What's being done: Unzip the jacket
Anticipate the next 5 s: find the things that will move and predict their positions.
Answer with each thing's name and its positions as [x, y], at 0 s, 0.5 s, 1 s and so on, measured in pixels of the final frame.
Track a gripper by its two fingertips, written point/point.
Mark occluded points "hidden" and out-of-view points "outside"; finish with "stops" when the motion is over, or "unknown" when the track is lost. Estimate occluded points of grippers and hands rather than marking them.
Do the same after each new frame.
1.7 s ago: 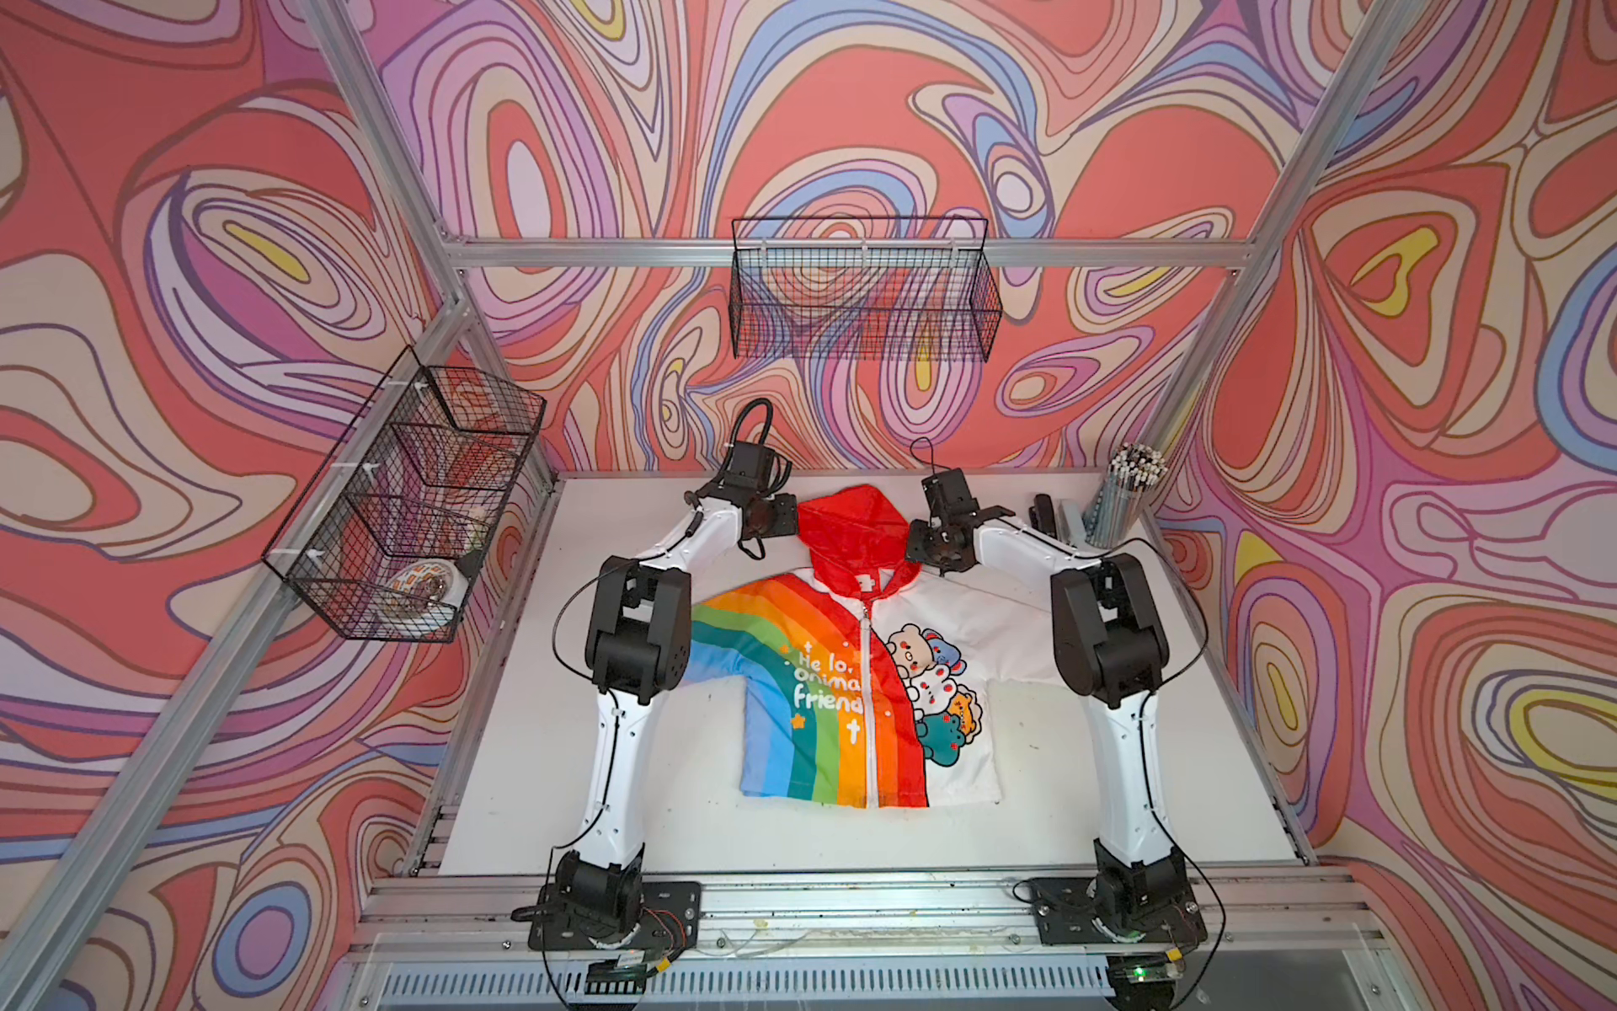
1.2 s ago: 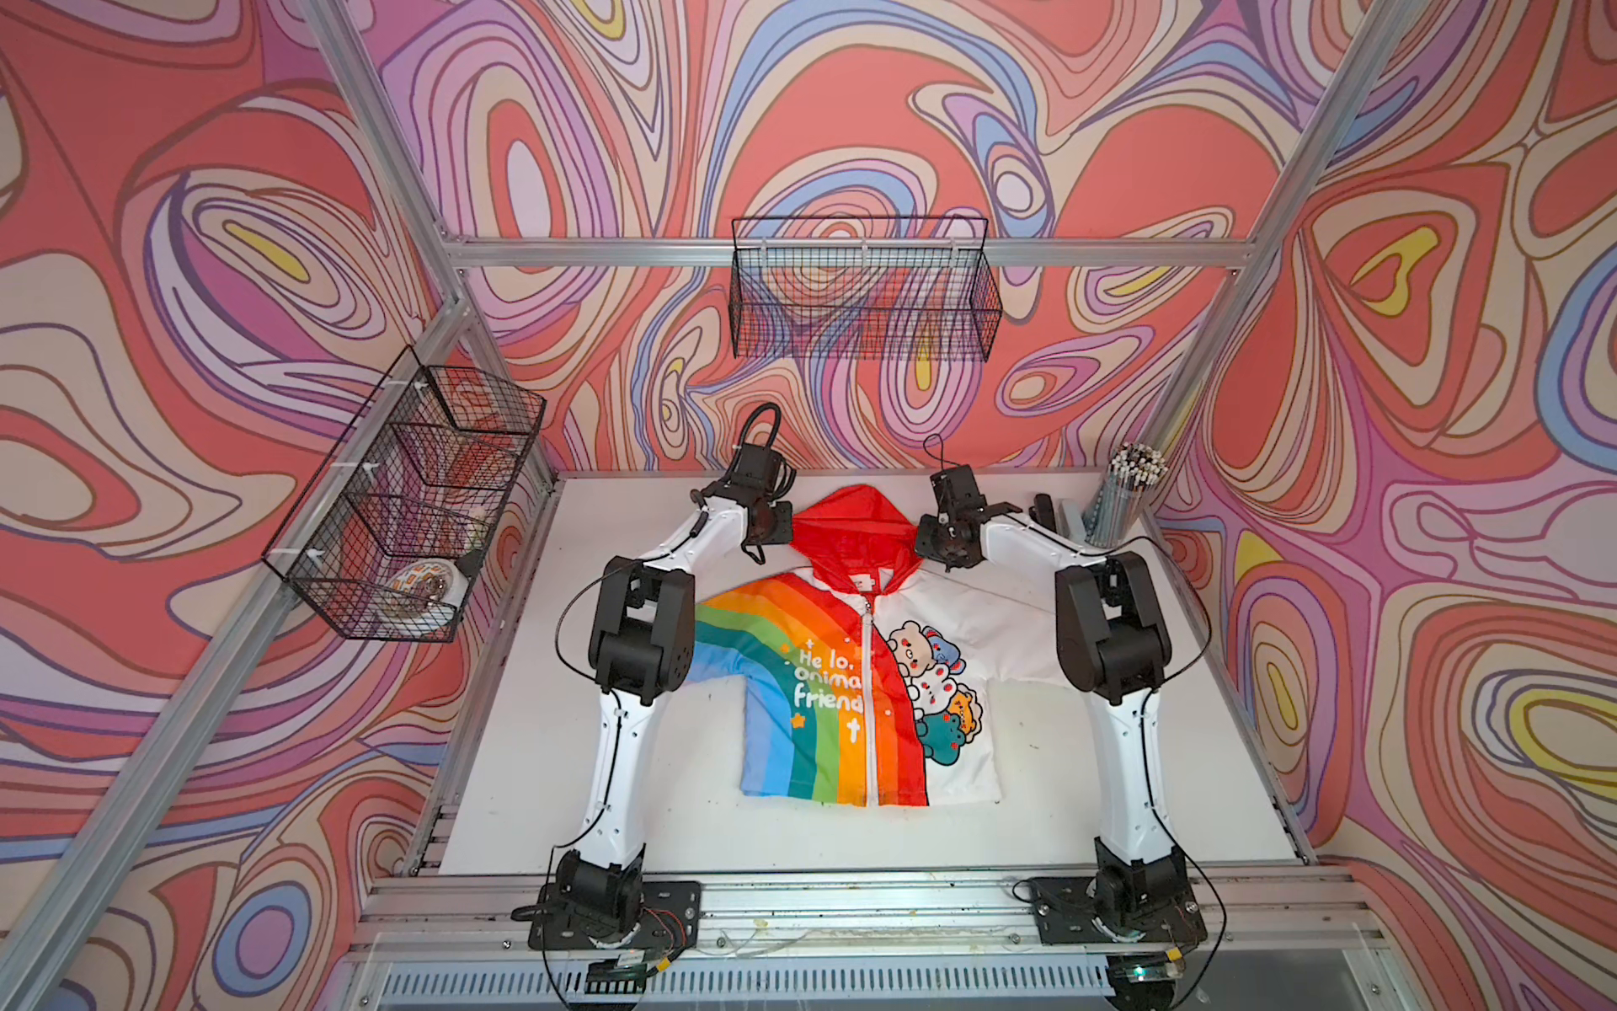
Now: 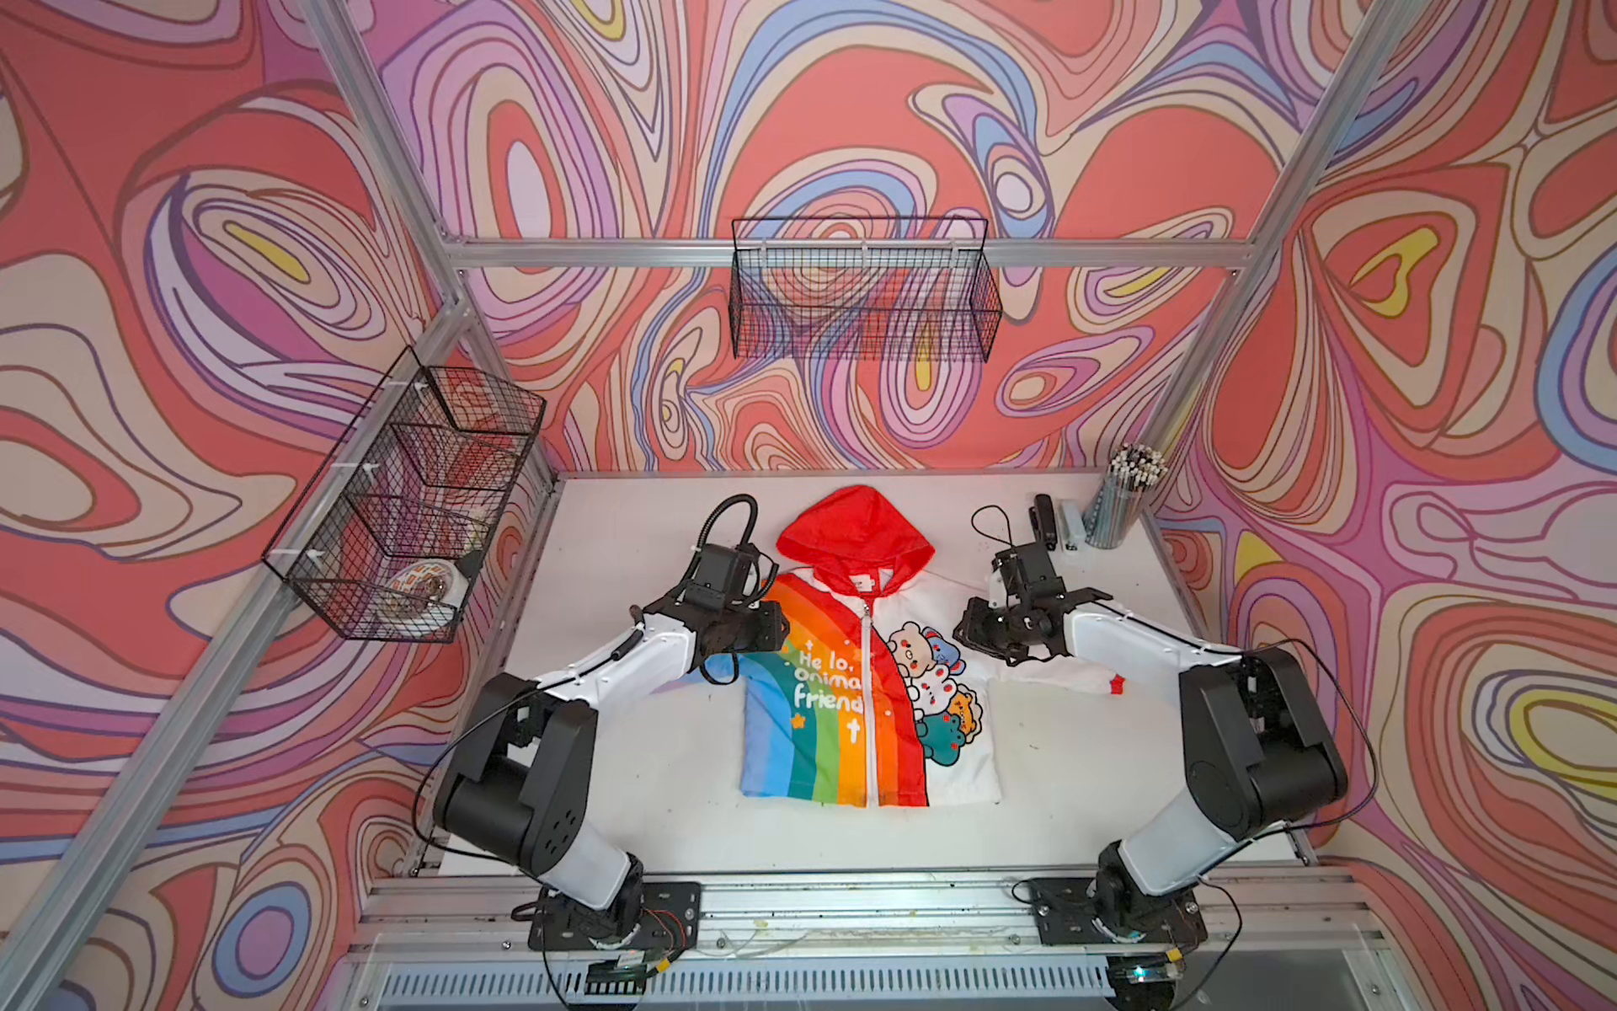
robot's left gripper: [769, 628]/[789, 627] [760, 654]/[778, 651] [730, 657]/[776, 650] [729, 731]/[777, 725] [740, 770]/[786, 762] [755, 768]/[756, 768] [706, 779]/[706, 779] [729, 768]/[766, 757] [751, 796]/[781, 790] [755, 786]/[756, 786] [737, 789]/[738, 789]
robot's right gripper: [954, 634]/[966, 638] [957, 643]/[966, 647] [965, 634]/[982, 640] [986, 722]/[1015, 734] [977, 749]/[1003, 758] [986, 758]/[987, 759] [1012, 772]/[1012, 772] [973, 777]/[973, 777] stops

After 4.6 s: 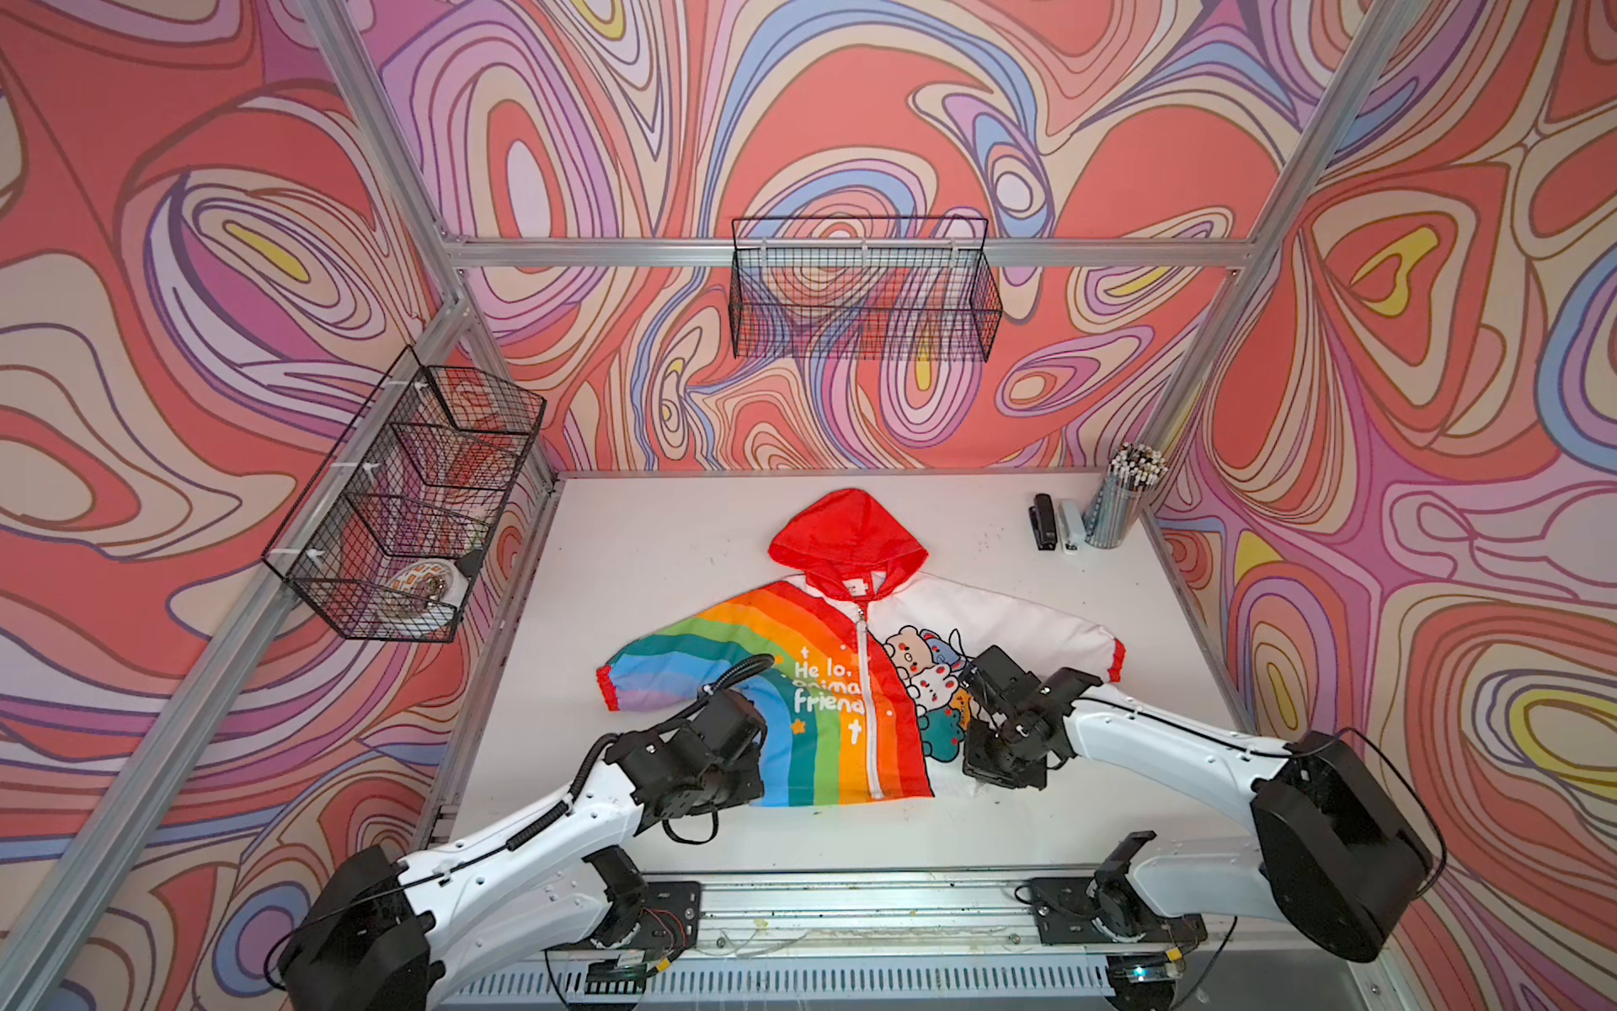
robot's left gripper: [748, 779]/[749, 779] [727, 794]/[737, 791] [708, 715]/[745, 708] [758, 641]/[771, 638] [761, 627]/[770, 626] [750, 626]/[768, 623] [648, 657]/[679, 641] [630, 670]/[665, 649] [601, 686]/[642, 656] [611, 707]/[641, 685] [626, 699]/[626, 699]
robot's right gripper: [981, 776]/[981, 776] [979, 775]/[979, 775] [953, 712]/[987, 719] [911, 633]/[914, 633] [930, 610]/[930, 610] [962, 621]/[967, 623] [1097, 613]/[1125, 632] [1109, 624]/[1134, 645] [1110, 624]/[1116, 629] stops

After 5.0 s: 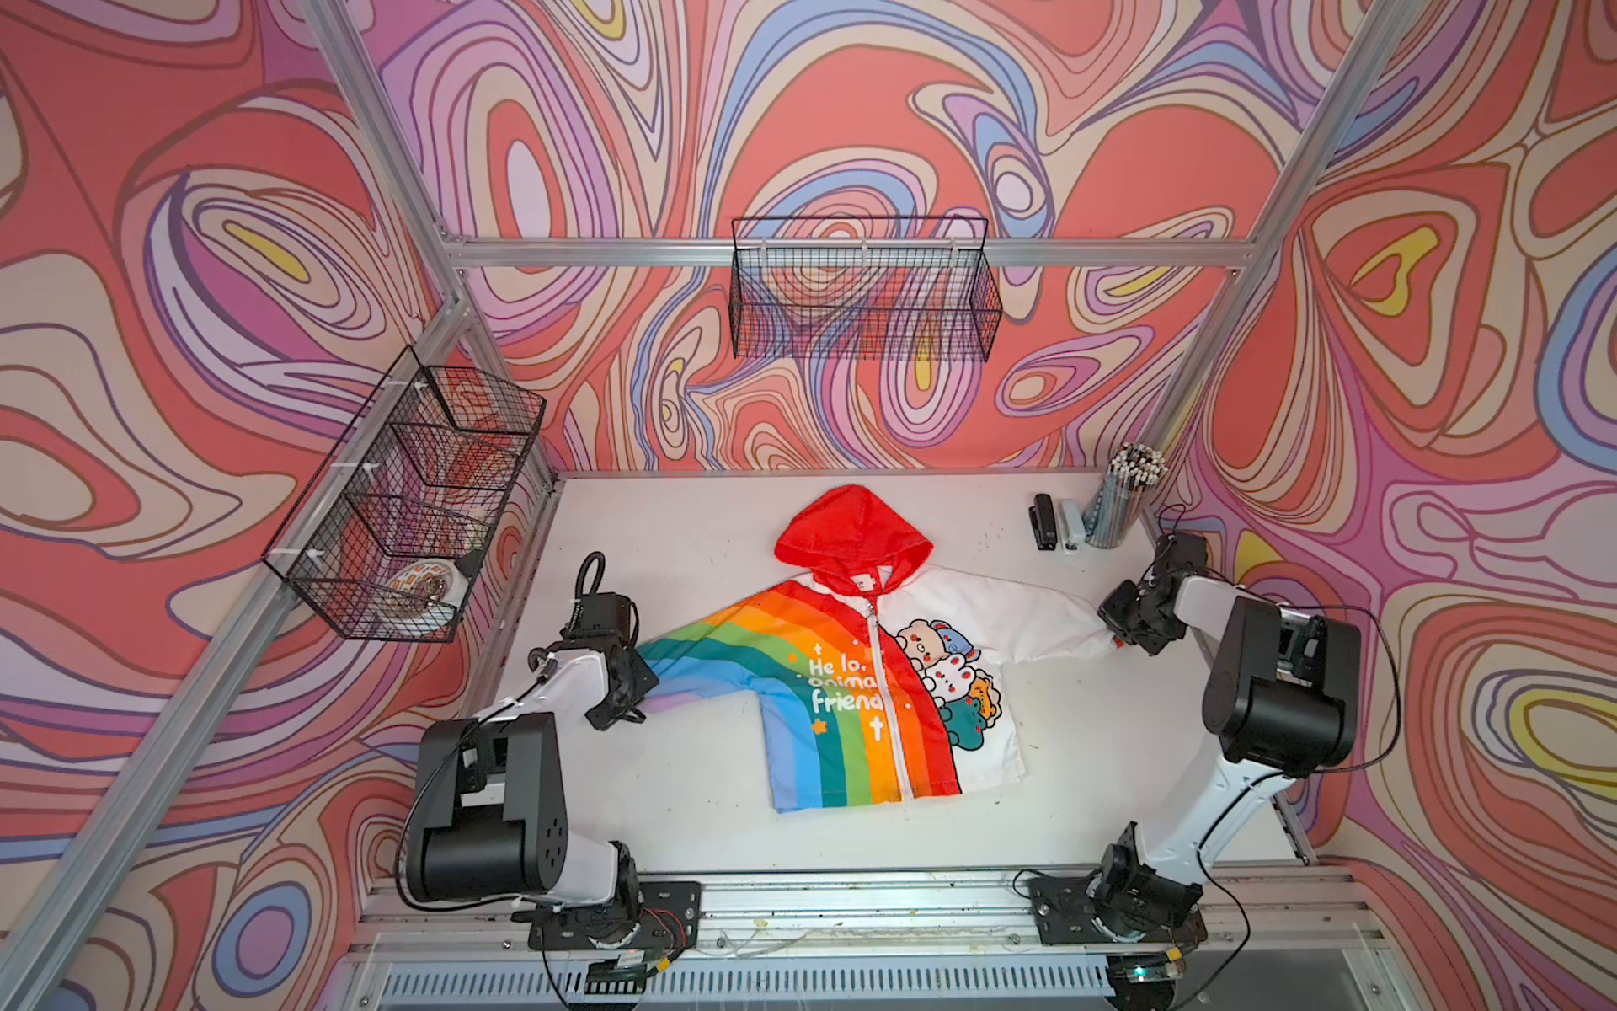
robot's left gripper: [626, 699]/[626, 699] [613, 701]/[621, 693] [601, 656]/[646, 624] [755, 606]/[776, 600] [819, 601]/[834, 596] [809, 594]/[824, 589] [803, 586]/[819, 581] [806, 542]/[831, 533] [830, 598]/[848, 593] [834, 605]/[850, 600] [830, 613]/[846, 608]
robot's right gripper: [1112, 627]/[1113, 628] [1122, 636]/[1132, 647] [1059, 598]/[1083, 615] [929, 677]/[931, 677] [928, 755]/[928, 755] [903, 781]/[903, 781] [866, 803]/[866, 803] [859, 693]/[890, 691] [861, 612]/[876, 613] stops

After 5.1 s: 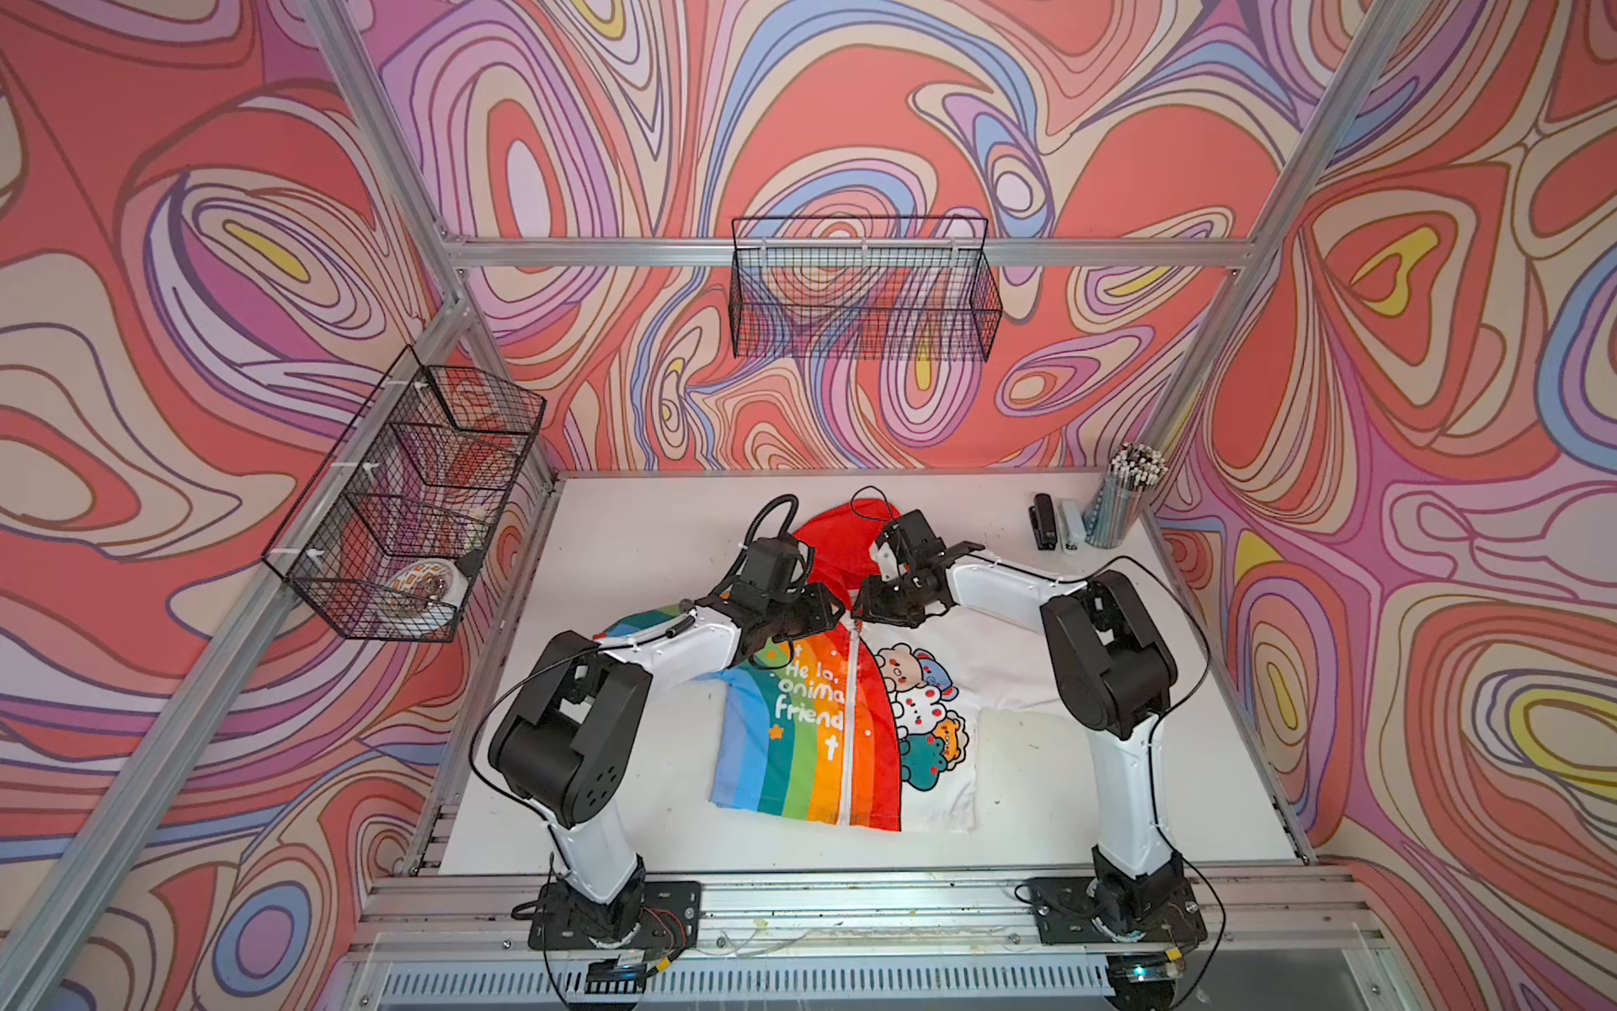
robot's left gripper: [830, 614]/[846, 609] [836, 630]/[851, 624] [851, 633]/[861, 629] [857, 635]/[865, 631] stops

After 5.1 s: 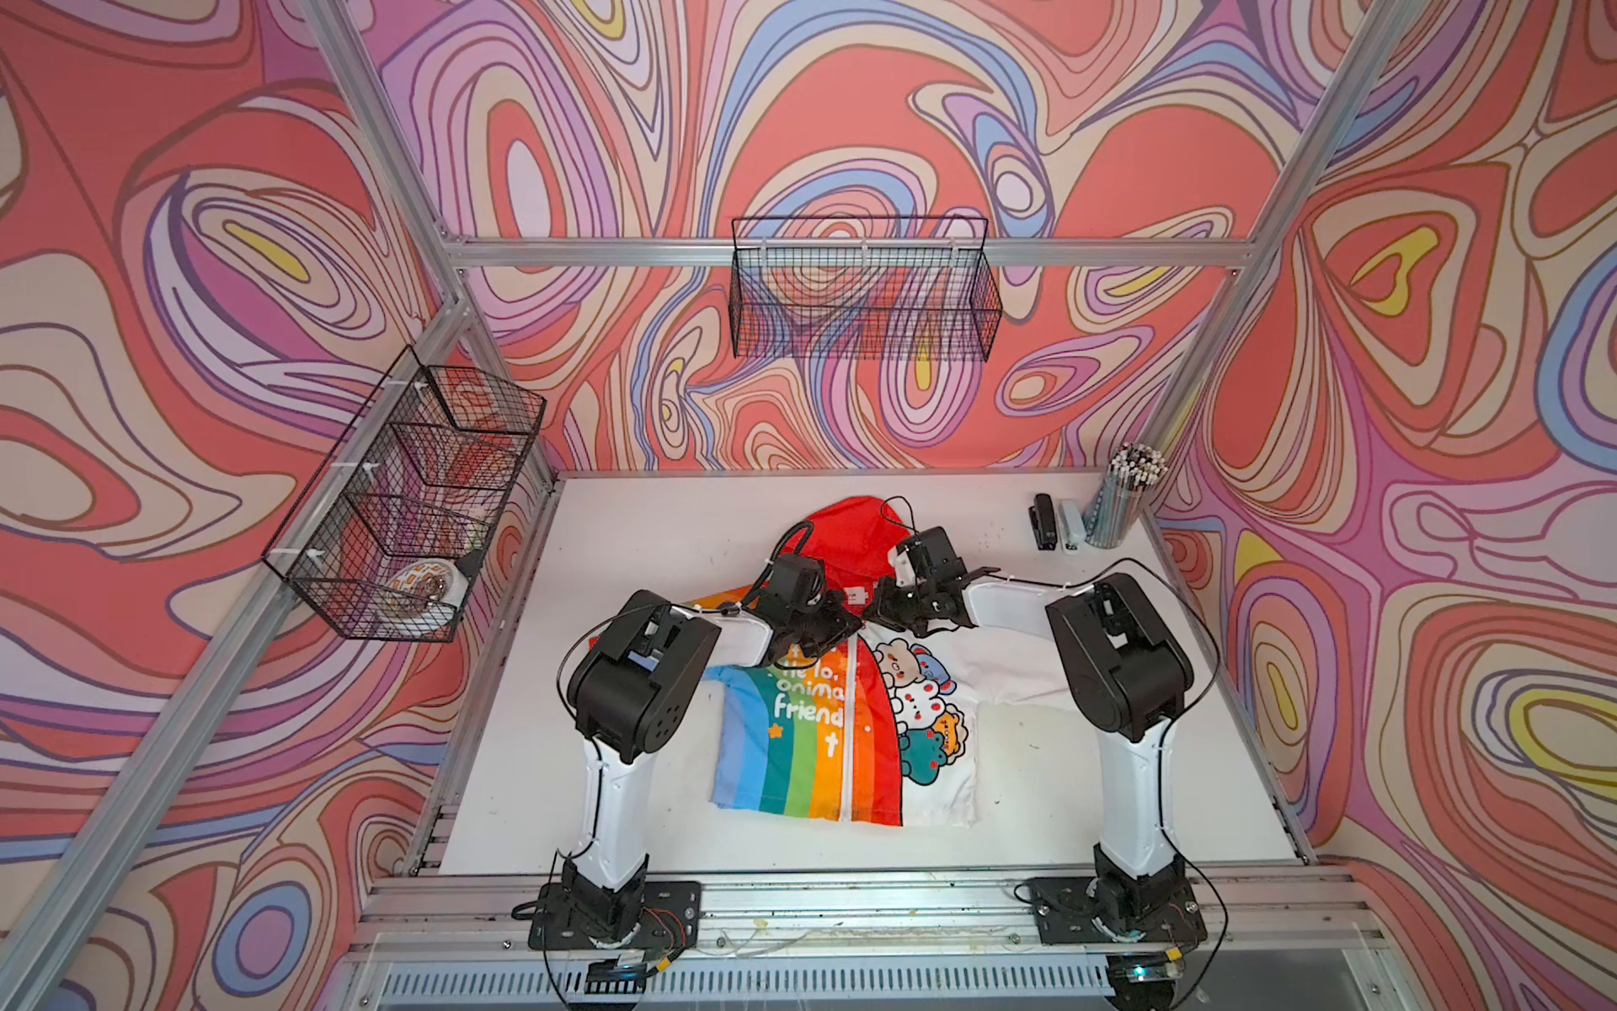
robot's left gripper: [861, 624]/[861, 624] [855, 630]/[855, 630] [853, 630]/[853, 630] [851, 632]/[851, 632] [848, 635]/[848, 635] [845, 643]/[845, 643] [842, 649]/[842, 649] [841, 649]/[841, 649] [836, 664]/[836, 664] [834, 676]/[834, 675] [830, 683]/[830, 683]

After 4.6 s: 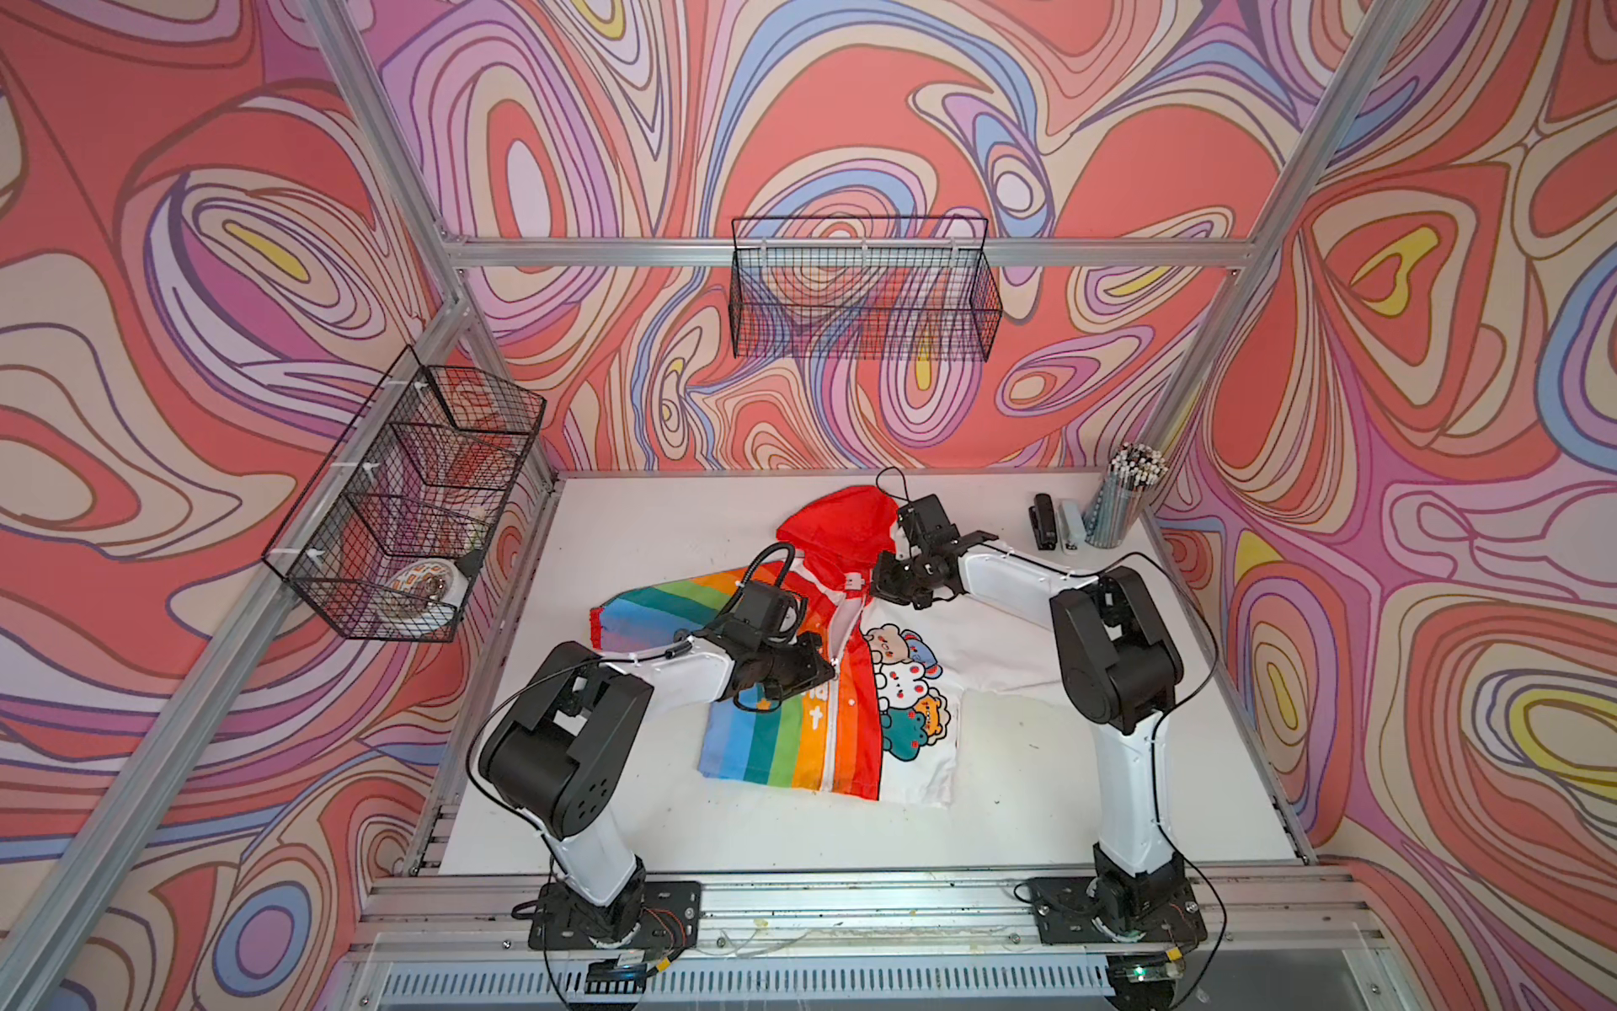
robot's left gripper: [834, 675]/[834, 675] [830, 687]/[830, 687] [830, 700]/[830, 700] [830, 714]/[830, 714] [830, 727]/[830, 727] [828, 747]/[828, 747] [823, 763]/[823, 763] [817, 780]/[817, 780] [809, 792]/[809, 792] stops
robot's right gripper: [872, 591]/[872, 591] [870, 592]/[870, 592] [870, 591]/[870, 591] [870, 591]/[870, 591] [869, 589]/[869, 589] [868, 587]/[868, 587] [868, 587]/[868, 587] [865, 587]/[865, 587] [864, 589]/[864, 589] [861, 581]/[872, 585] [841, 562]/[859, 564]

